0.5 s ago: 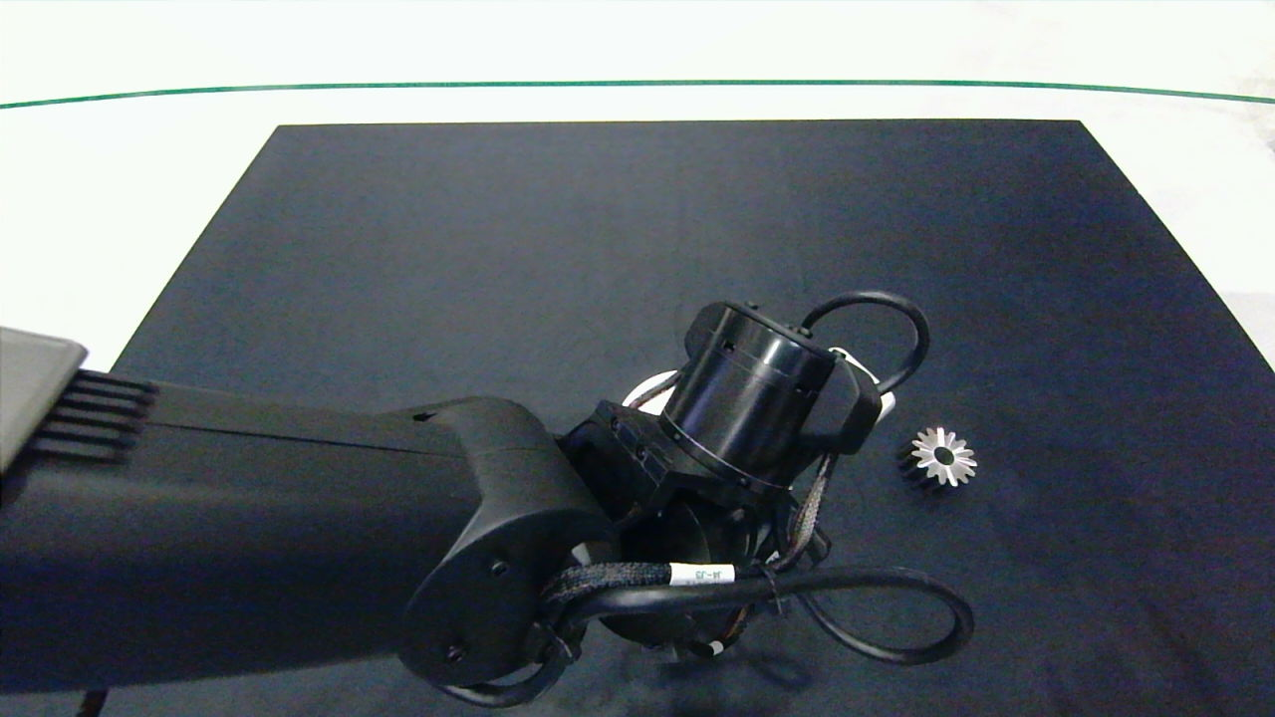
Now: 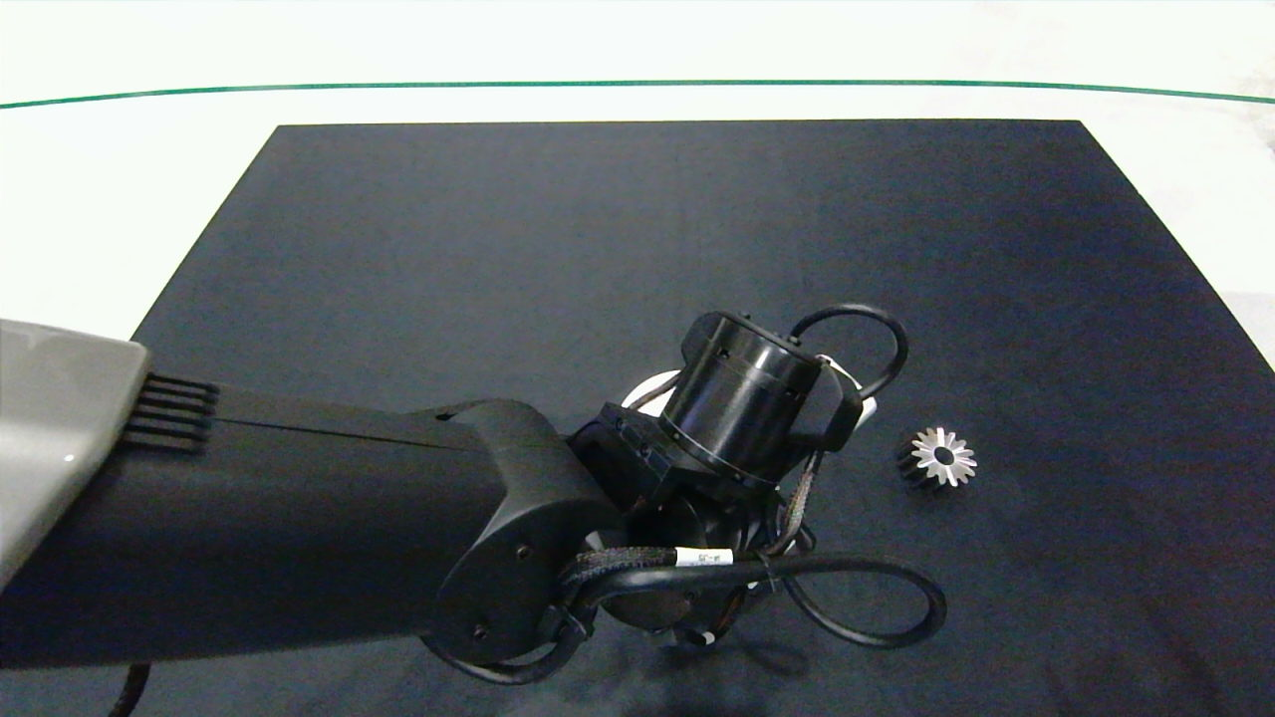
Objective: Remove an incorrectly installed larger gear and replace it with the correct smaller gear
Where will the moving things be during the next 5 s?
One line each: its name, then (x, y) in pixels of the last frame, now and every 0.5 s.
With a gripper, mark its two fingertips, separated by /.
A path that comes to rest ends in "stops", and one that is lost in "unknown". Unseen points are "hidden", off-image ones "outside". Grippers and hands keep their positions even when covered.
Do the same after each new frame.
robot's left gripper: (745, 469)/(756, 483) (732, 461)/(743, 475) (718, 461)/(729, 475) (715, 469)/(726, 482) (720, 473)/(730, 486) (690, 432)/(768, 528) (687, 435)/(767, 538) (663, 384)/(748, 487) (644, 373)/(726, 469) (643, 366)/(722, 459) (668, 370)/(748, 466)

